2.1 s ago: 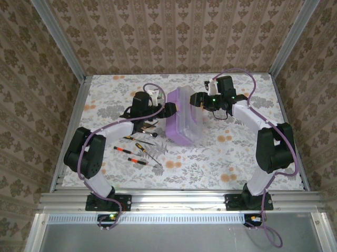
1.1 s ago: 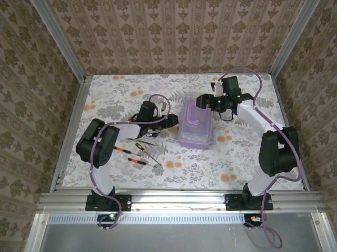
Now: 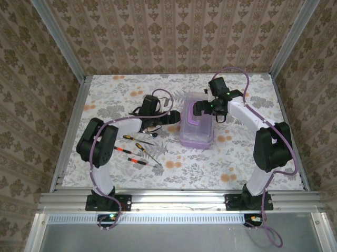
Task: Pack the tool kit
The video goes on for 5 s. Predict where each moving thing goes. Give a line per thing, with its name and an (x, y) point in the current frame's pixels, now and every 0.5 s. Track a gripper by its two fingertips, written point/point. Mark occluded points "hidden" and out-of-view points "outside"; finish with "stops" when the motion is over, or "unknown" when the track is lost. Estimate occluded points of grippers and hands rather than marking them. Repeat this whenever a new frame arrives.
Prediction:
robot's left gripper: (169, 119)/(180, 117) (176, 120)/(183, 114) (179, 115)/(184, 108) (178, 118)/(184, 111) (180, 118)/(185, 111) (180, 120)/(184, 112) (178, 119)/(182, 111) (175, 117)/(179, 108) (164, 117)/(173, 111) (160, 119)/(172, 114) (160, 119)/(172, 115)

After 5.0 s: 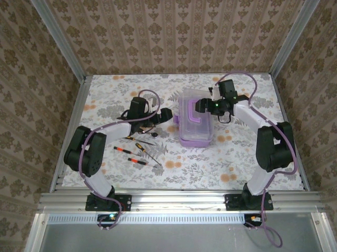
robot's left gripper: (160, 119)/(172, 115) (163, 109)/(175, 106) (158, 119)/(172, 115) (162, 118)/(175, 115) (163, 118)/(176, 115) (163, 118)/(176, 115) (164, 119)/(176, 115) (164, 120)/(177, 117) (162, 121)/(176, 117) (170, 96)/(183, 94) (188, 99)/(200, 97)
robot's right gripper: (196, 108)/(208, 110) (196, 107)/(205, 110) (197, 107)/(206, 110) (197, 107)/(206, 110) (198, 106)/(206, 110) (202, 105)/(208, 110) (205, 104)/(210, 110) (207, 105)/(213, 110) stops

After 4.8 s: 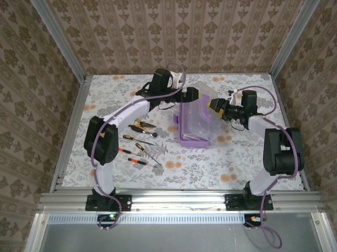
purple toolbox with clear lid: (199, 116) (198, 115) (199, 115) (201, 113) (200, 115) (199, 116) (197, 118) (195, 119) (195, 119) (193, 119) (190, 119)
robot's left gripper: (186, 96)/(199, 95) (191, 98)/(203, 97) (194, 92)/(206, 90) (197, 92)/(209, 91) (197, 93)/(209, 91) (201, 91)/(213, 90) (203, 92)/(215, 92) (164, 105)/(177, 101) (166, 107)/(178, 104) (166, 106)/(178, 103) (168, 102)/(180, 98)
robot's right gripper: (208, 104)/(213, 110) (207, 104)/(213, 111) (209, 101)/(218, 107) (212, 100)/(222, 106) (217, 103)/(229, 110) (222, 101)/(236, 106) (216, 105)/(229, 109) (198, 105)/(214, 107) (194, 108)/(211, 108) (196, 107)/(206, 107) (195, 105)/(203, 107)

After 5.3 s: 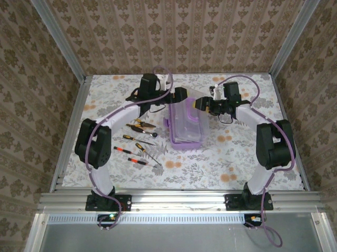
robot's left gripper: (176, 96)/(188, 94) (177, 96)/(188, 94) (172, 102)/(183, 99) (180, 98)/(191, 95) (182, 96)/(193, 93) (186, 91)/(198, 89) (194, 87)/(205, 86) stops
robot's right gripper: (193, 105)/(201, 108) (194, 105)/(201, 108) (194, 105)/(201, 108) (194, 105)/(202, 109) (197, 103)/(210, 106) (202, 104)/(217, 104) (206, 105)/(223, 104) (203, 107)/(219, 105) (194, 115)/(211, 106) (192, 134)/(209, 122) (187, 135)/(204, 122)

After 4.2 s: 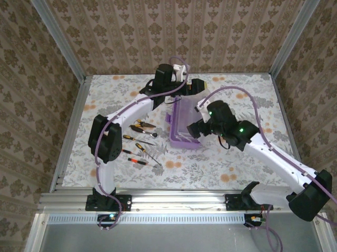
robot's right gripper: (191, 125)/(208, 114) (189, 135)/(206, 122) (186, 133)/(204, 121) (180, 138)/(196, 124) (184, 133)/(202, 121) (190, 127)/(209, 117) (186, 129)/(205, 118) (181, 133)/(199, 121) (183, 131)/(201, 120) (185, 127)/(204, 118) (189, 124)/(205, 117)

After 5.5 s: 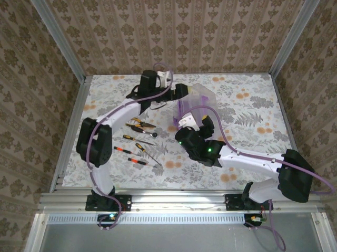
purple toolbox with clear lid: (198, 118) (199, 118) (199, 118) (199, 118) (199, 119) (198, 120) (198, 119) (199, 119) (200, 118) (203, 118) (207, 119)
robot's left gripper: (179, 94)/(189, 91) (162, 109)/(175, 107) (164, 119)/(179, 118) (166, 119)/(181, 118) (166, 121)/(181, 120) stops
robot's right gripper: (190, 123)/(205, 117) (191, 122)/(206, 116) (192, 122)/(206, 116) (193, 122)/(207, 116) (194, 120)/(209, 114) (191, 125)/(210, 115) (187, 142)/(202, 128) (185, 139)/(196, 128) (194, 125)/(210, 115) (213, 118)/(233, 111) (233, 118)/(256, 116)

